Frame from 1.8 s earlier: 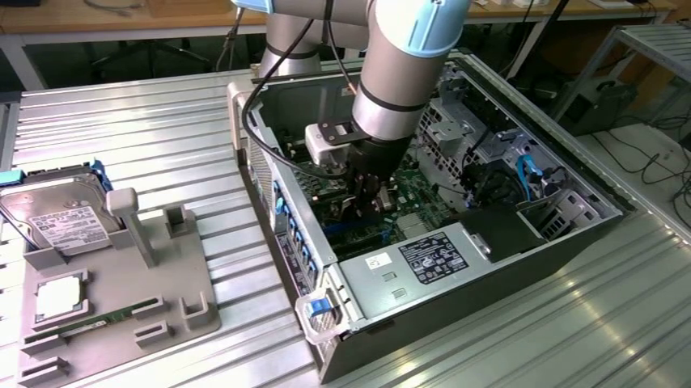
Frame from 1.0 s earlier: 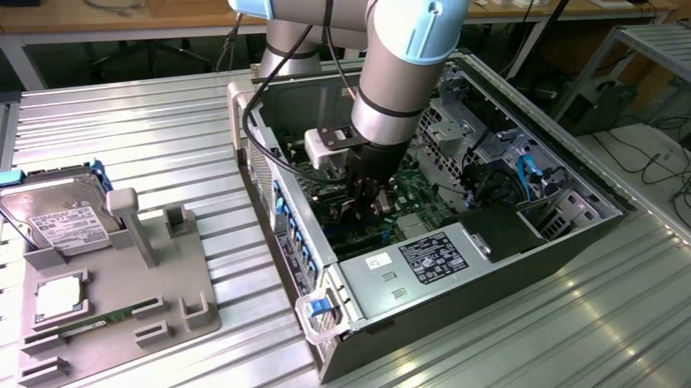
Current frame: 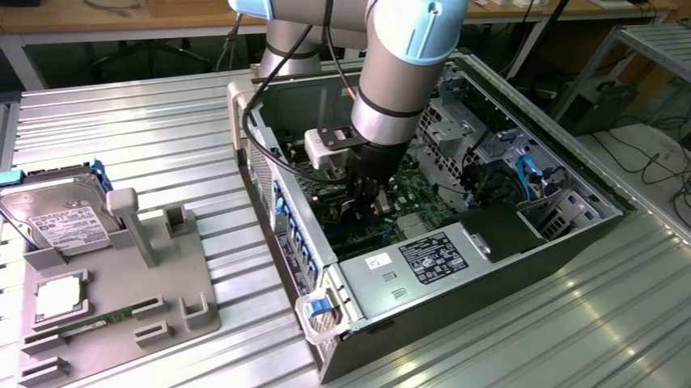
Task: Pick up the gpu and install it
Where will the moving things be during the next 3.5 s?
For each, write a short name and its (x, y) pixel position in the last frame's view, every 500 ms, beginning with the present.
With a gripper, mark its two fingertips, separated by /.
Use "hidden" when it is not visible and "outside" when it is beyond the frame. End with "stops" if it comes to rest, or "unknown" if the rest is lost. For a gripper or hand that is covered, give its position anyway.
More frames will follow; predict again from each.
gripper: (350, 210)/(355, 219) (350, 210)/(355, 219) (349, 215)/(354, 224) (349, 215)/(353, 224) (348, 214)/(353, 225) (349, 209)/(356, 222) (352, 198)/(359, 211) (356, 186)/(364, 199)

